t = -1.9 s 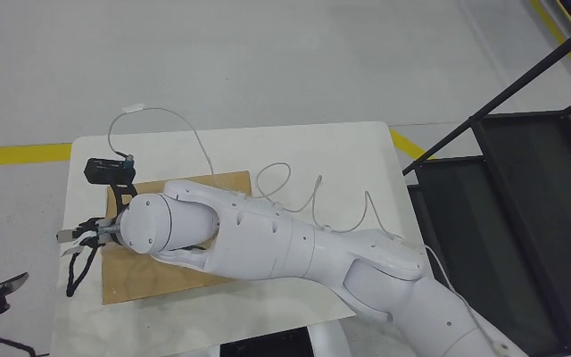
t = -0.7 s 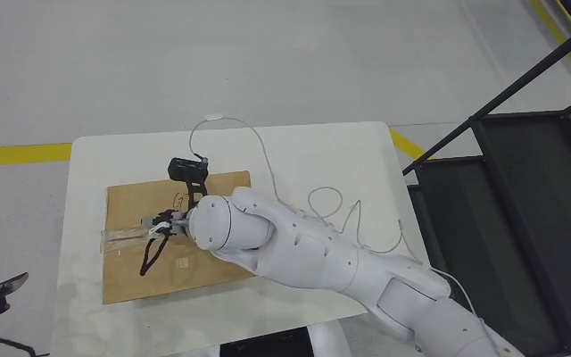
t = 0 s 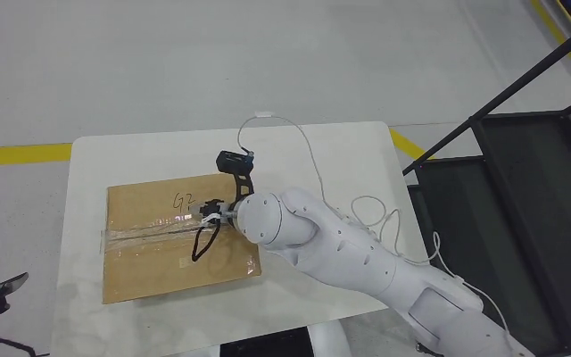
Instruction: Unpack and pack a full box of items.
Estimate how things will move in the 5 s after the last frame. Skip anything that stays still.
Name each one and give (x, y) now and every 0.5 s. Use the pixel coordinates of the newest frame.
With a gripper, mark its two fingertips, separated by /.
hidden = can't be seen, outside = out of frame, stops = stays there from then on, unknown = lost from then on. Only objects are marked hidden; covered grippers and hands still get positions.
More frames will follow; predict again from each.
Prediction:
robot's right gripper: (187, 207)/(243, 212) (204, 193)/(259, 202) (115, 227)/(187, 214) (38, 250)/(126, 230) (29, 248)/(118, 234) (59, 245)/(139, 234) (96, 235)/(167, 231) (151, 207)/(212, 213) (190, 202)/(245, 207) (229, 184)/(279, 195) (201, 200)/(257, 200)

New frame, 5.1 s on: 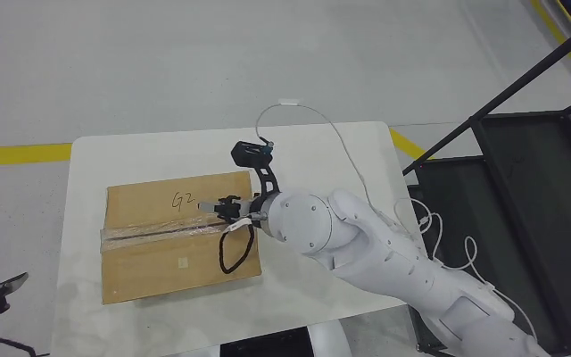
robot's right gripper: (196, 205)/(253, 205) (185, 212)/(245, 210) (120, 235)/(192, 213) (54, 267)/(138, 234) (76, 257)/(153, 235) (125, 243)/(195, 228) (173, 218)/(234, 215) (222, 194)/(275, 199) (245, 158)/(292, 155) (309, 140)/(343, 147) (317, 142)/(364, 148)

